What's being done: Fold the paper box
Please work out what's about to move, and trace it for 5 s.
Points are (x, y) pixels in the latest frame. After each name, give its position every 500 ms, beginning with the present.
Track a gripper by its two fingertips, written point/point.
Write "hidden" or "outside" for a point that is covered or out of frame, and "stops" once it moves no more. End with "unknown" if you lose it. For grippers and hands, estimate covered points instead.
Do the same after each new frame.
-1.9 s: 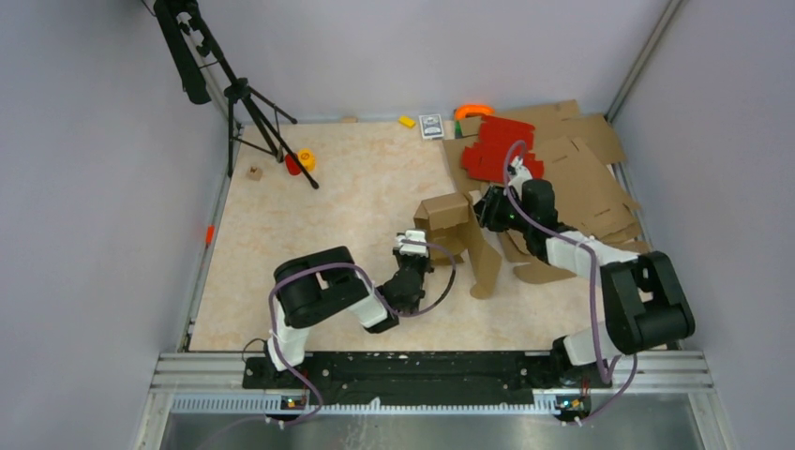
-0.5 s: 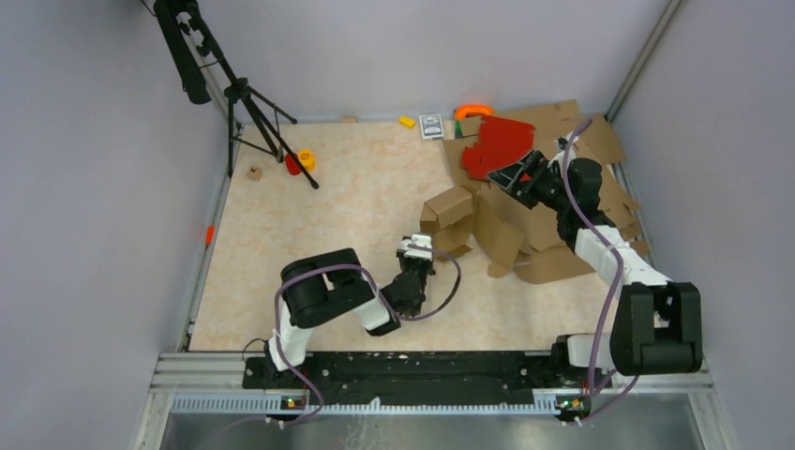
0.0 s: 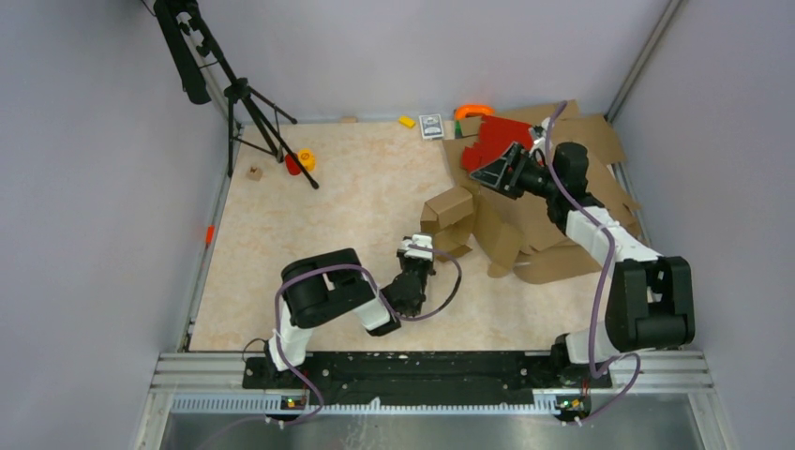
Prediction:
robot's left gripper: (425, 235)/(425, 235) (426, 236)/(426, 236) (432, 238)/(432, 238) (433, 231)/(433, 231) (432, 233)/(437, 234) (421, 247)/(436, 251) (418, 254)/(425, 256) (427, 253)/(432, 255) (431, 252)/(438, 254) (431, 249)/(448, 256) (433, 256)/(451, 266)
robot's right gripper: (470, 174)/(481, 181) (461, 193)/(472, 198) (461, 199)/(472, 202) (462, 198)/(474, 203) stops

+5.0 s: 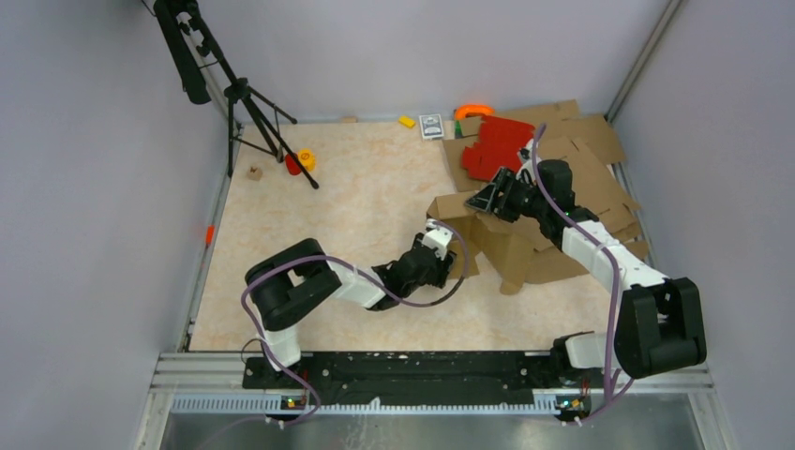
brown cardboard box: (482, 240) (483, 241) (485, 243) (483, 243) (481, 242) (479, 243) (477, 244) (475, 246) (478, 252) (481, 257) (482, 260)
robot's left gripper: (433, 256)/(450, 266) (436, 258)/(453, 269) (444, 264)/(458, 272) (434, 262)/(452, 273) (408, 262)/(432, 278) (411, 251)/(436, 268) (425, 247)/(449, 262) (429, 248)/(449, 263) (434, 258)/(452, 277) (434, 260)/(453, 279) (445, 267)/(460, 280)
robot's right gripper: (467, 202)/(478, 207) (468, 205)/(479, 210) (471, 207)/(482, 213) (472, 207)/(482, 213) (472, 207)/(482, 213) (471, 207)/(482, 213) (470, 207)/(484, 214) (469, 207)/(484, 215) (468, 206)/(484, 215) (470, 210)/(485, 219) (474, 214)/(487, 223)

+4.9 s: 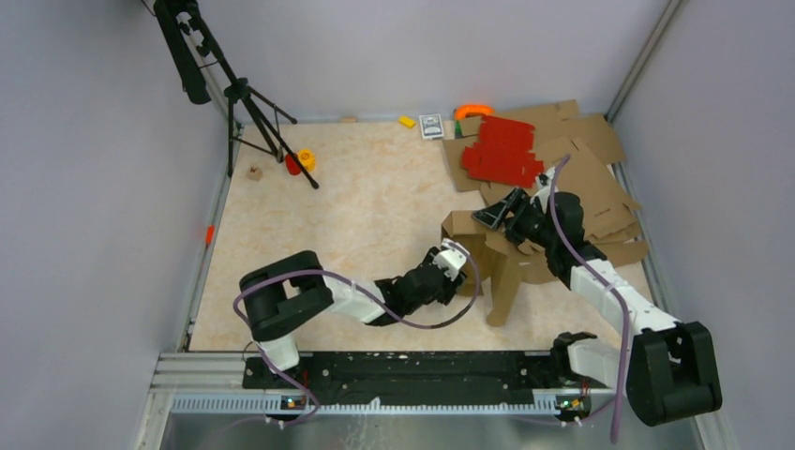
robot's left gripper: (445, 267)/(460, 281) (445, 267)/(458, 279) (451, 271)/(463, 285) (452, 277)/(467, 299) (453, 276)/(471, 306) (453, 276)/(471, 306) (454, 280)/(471, 310) (458, 281)/(475, 312) (453, 273)/(474, 302) (456, 273)/(473, 292) (456, 273)/(470, 286)

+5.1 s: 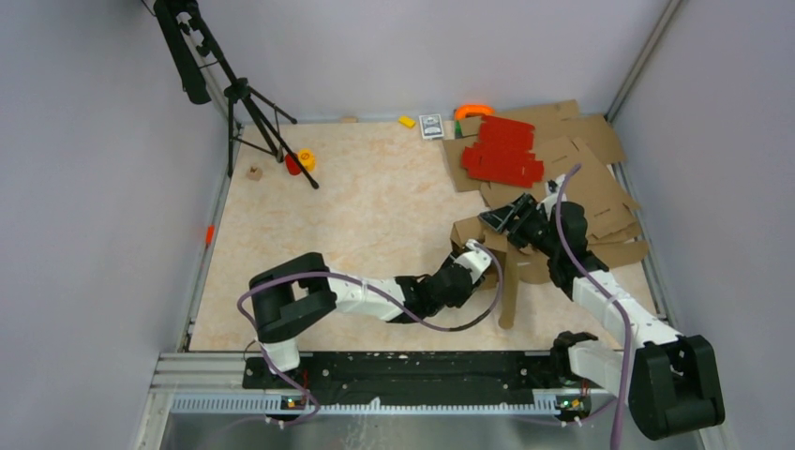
brown cardboard box: (484, 262) (483, 259) (478, 255) (473, 249) (476, 240) (481, 241) (488, 246) (491, 249) (487, 245) (481, 237) (475, 230)
robot's left gripper: (457, 272)/(469, 283) (454, 268)/(465, 276) (448, 257)/(461, 264) (449, 248)/(459, 253) (452, 237)/(461, 241) (452, 236)/(456, 238) (454, 235)/(454, 235) (453, 236)/(453, 236) (453, 236)/(453, 236) (453, 236)/(453, 236) (445, 234)/(445, 234)
robot's right gripper: (481, 215)/(491, 224) (483, 215)/(491, 222) (483, 216)/(491, 222) (483, 214)/(491, 219) (484, 210)/(494, 215) (486, 207)/(502, 215) (485, 208)/(505, 216) (488, 209)/(510, 217) (510, 200)/(531, 205) (511, 243)/(534, 248) (514, 257)/(533, 270)

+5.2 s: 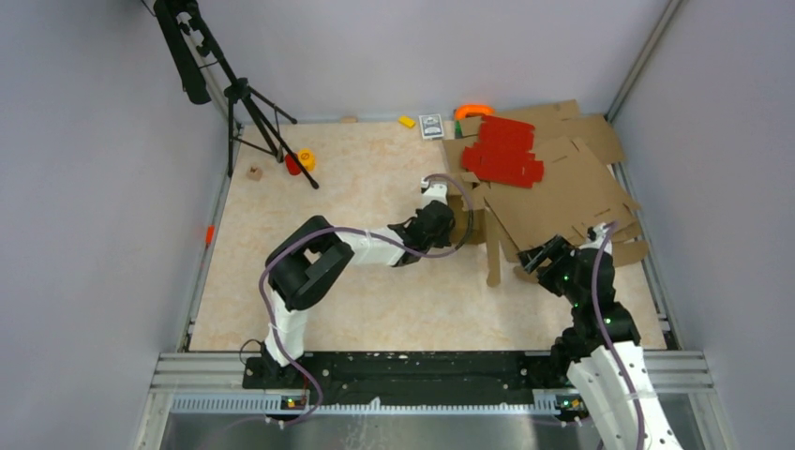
brown cardboard box: (473, 227) (470, 214) (466, 198) (463, 182) (468, 182) (463, 190) (446, 204) (439, 215) (438, 221) (433, 222) (425, 220)
robot's left gripper: (443, 233)/(443, 233) (430, 230)/(430, 230) (424, 229)/(424, 229) (421, 228)/(421, 228) (417, 225)/(417, 225) (412, 219)/(412, 219) (404, 222)/(404, 222) (402, 227)/(402, 227) (403, 229)/(403, 229) (397, 235)/(397, 235) (392, 239)/(392, 239)
robot's right gripper: (520, 253)/(538, 267) (486, 267)/(500, 273) (475, 256)/(494, 263) (492, 171)/(520, 176) (491, 175)/(510, 175) (476, 192)/(480, 190) (463, 214)/(463, 214) (448, 229)/(448, 229) (437, 238)/(437, 238) (444, 239)/(444, 239) (436, 230)/(436, 230)

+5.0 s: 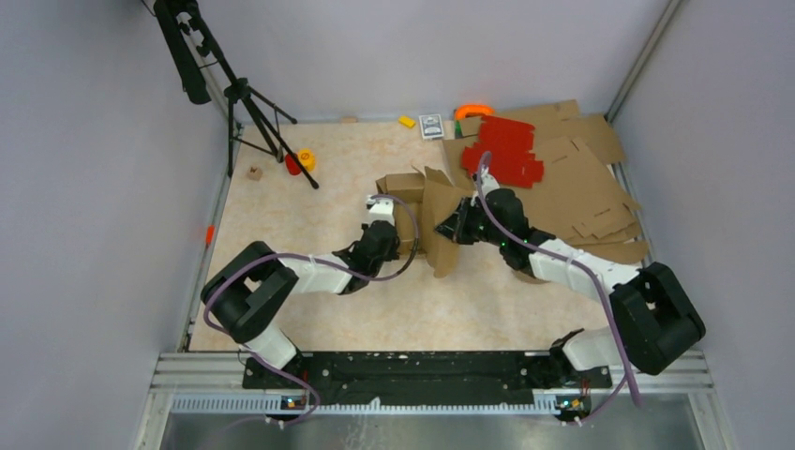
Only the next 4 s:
brown cardboard box: (425, 220) (433, 234) (427, 236) (418, 239) (412, 241) (407, 243) (406, 239) (407, 231) (409, 223)
robot's left gripper: (392, 239)/(392, 239) (390, 242)/(390, 242) (388, 247)/(388, 247) (386, 254)/(386, 254) (385, 259)/(385, 259) (383, 260)/(383, 260) (381, 254)/(381, 254) (384, 235)/(384, 235) (389, 233)/(389, 233)
robot's right gripper: (436, 229)/(436, 229) (452, 246)/(452, 246) (458, 247)/(458, 247) (457, 257)/(457, 257) (442, 268)/(442, 268) (443, 269)/(443, 269) (444, 255)/(444, 255) (439, 238)/(439, 238) (429, 246)/(429, 246)

